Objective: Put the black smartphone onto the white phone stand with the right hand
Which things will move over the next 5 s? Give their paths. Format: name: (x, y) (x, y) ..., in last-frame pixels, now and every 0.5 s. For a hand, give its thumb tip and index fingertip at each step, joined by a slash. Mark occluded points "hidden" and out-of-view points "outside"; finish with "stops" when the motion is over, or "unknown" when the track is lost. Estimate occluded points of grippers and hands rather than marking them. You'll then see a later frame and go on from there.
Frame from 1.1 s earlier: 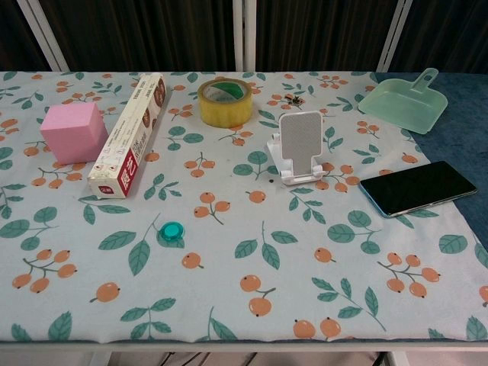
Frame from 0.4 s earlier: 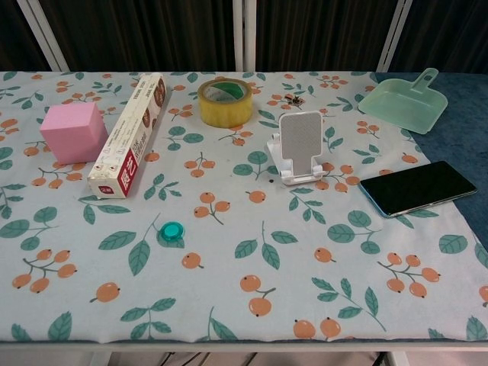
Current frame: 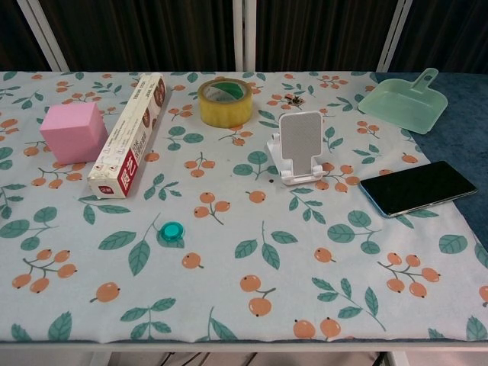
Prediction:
black smartphone: (418, 188) (418, 188) (418, 188) (418, 188) (418, 189) (416, 189) (412, 179) (423, 102) (387, 69) (351, 75) (332, 88)
right robot hand: outside (470, 189)/(409, 140) (463, 195)/(404, 146) (453, 204)/(396, 153) (450, 205)/(398, 148) (445, 204)/(397, 146) (442, 196)/(400, 144) (462, 118)/(422, 62) (435, 55)/(372, 13) (384, 42)/(303, 3) (357, 54)/(268, 26)

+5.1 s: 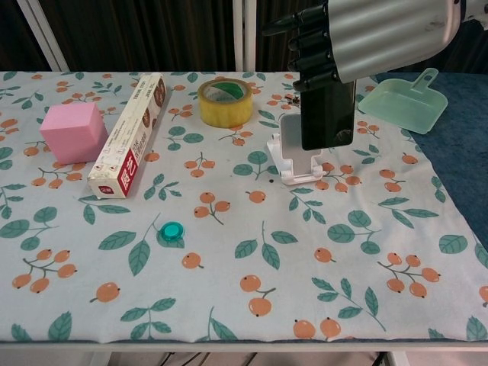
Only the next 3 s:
black smartphone: (329, 90) (312, 97) (307, 114) (307, 121) stops
right robot hand: (352, 57)/(262, 32) (336, 66)/(246, 43) (331, 84)/(242, 61) (332, 91)/(244, 70) (333, 94)/(246, 74) (339, 88)/(251, 68) (345, 79)/(254, 56)

